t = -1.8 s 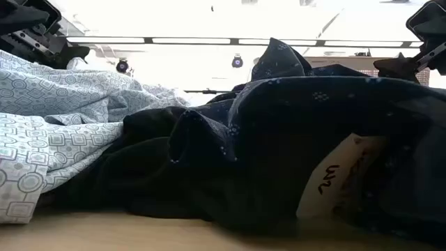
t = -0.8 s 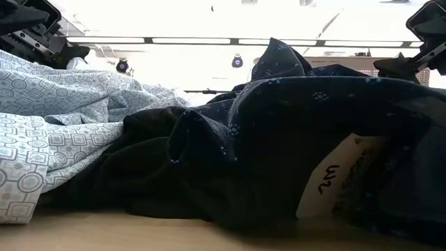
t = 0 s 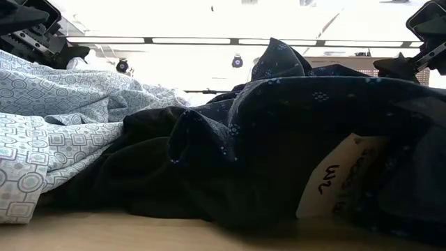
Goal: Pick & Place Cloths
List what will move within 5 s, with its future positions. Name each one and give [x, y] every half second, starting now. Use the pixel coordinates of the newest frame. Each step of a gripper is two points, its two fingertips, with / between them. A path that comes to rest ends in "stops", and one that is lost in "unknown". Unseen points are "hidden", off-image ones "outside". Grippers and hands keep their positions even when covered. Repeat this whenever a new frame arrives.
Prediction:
robot's right gripper: [413, 35]/[375, 66] [413, 35]/[375, 66] [413, 35]/[375, 66] [413, 35]/[375, 66] [413, 35]/[375, 66] [410, 39]/[372, 64] [404, 50]/[368, 51] [397, 31]/[361, 33] [327, 20]/[312, 38] [293, 34]/[306, 66] [285, 47]/[315, 72]

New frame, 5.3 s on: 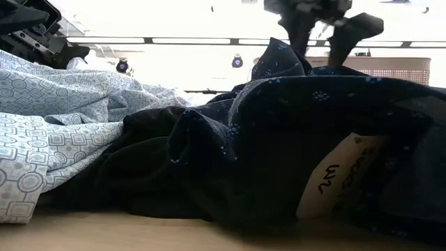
navy floral cloth: [321, 125] [321, 125] [321, 125] [321, 125] [321, 125] [320, 118] [320, 86] [336, 45] [362, 21] [374, 17] [343, 28]
robot's right gripper: [299, 73]/[328, 79] [284, 94]/[316, 100] [283, 93]/[313, 100] [279, 104]/[320, 109] [293, 122]/[317, 124] [296, 89]/[296, 89] outside outside outside outside outside

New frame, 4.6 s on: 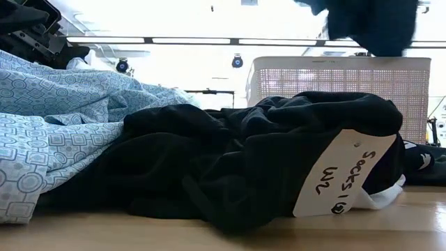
navy floral cloth: [369, 17] [336, 30] [303, 43] [314, 65] [321, 84] [322, 99] hidden hidden hidden hidden hidden
robot's left gripper: [84, 51]/[40, 18] [84, 51]/[40, 18] [84, 51]/[41, 18] [84, 51]/[41, 18] [84, 51]/[40, 18] [84, 51]/[40, 18] [84, 51]/[40, 18] [84, 51]/[40, 18] [84, 51]/[40, 18] [86, 47]/[45, 13] [92, 35]/outside
robot's right gripper: outside outside outside outside [321, 31]/[321, 31] [314, 69]/[314, 69] [320, 99]/[320, 99] [326, 106]/[326, 106] [317, 105]/[328, 105] [318, 82]/[336, 84] [333, 44]/[350, 50]

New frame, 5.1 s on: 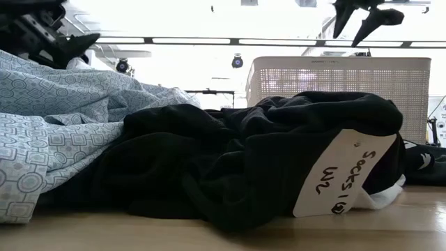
light blue patterned cloth: [73, 127] [73, 127] [73, 127] [73, 127] [73, 127] [73, 128] [76, 124] [95, 99] [169, 67] [235, 54] [246, 48]
robot's left gripper: [99, 37]/[69, 2] [112, 29]/outside [119, 30]/outside [118, 47]/[85, 23] [119, 82]/[72, 60] [122, 121]/[81, 121] [106, 124]/[103, 124] [151, 26]/[149, 25] outside outside outside
robot's right gripper: [335, 38]/[352, 45] [341, 20]/[356, 30] [340, 17]/[354, 27] [340, 17]/[354, 27] [341, 17]/[355, 27] [341, 18]/[355, 28] [341, 18]/[355, 28] [341, 18]/[355, 27] [331, 2]/[339, 16] outside outside

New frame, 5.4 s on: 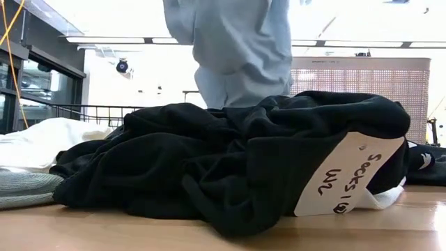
light blue patterned cloth: [237, 46] [208, 42] [220, 39] [237, 34] [254, 29] [271, 22] [296, 33] [316, 56] [319, 75] [317, 94] hidden
robot's left gripper: outside outside outside outside outside outside outside outside outside outside [170, 1]/outside
robot's right gripper: outside outside outside outside outside outside outside [312, 7]/[312, 7] [315, 64]/[315, 64] [305, 100]/[305, 100] [305, 118]/[306, 118]

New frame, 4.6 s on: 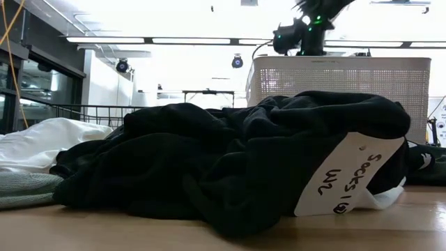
robot's left gripper: outside [168, 2]/[180, 1] [167, 3]/[179, 2] [167, 4]/[179, 1] [167, 4]/[179, 2] [166, 8]/[178, 3] [165, 42]/[172, 27] [177, 45]/[176, 19] [188, 38]/[183, 5] stops
robot's right gripper: [305, 105]/[305, 105] [305, 119]/[306, 119] [300, 97]/[313, 99] [319, 60]/[336, 65] [338, 22]/[354, 34] [349, 21]/[367, 33] [367, 59]/[390, 72] [363, 111]/[390, 124] [345, 126]/[369, 139] [325, 139]/[348, 152] [339, 146]/[340, 146]

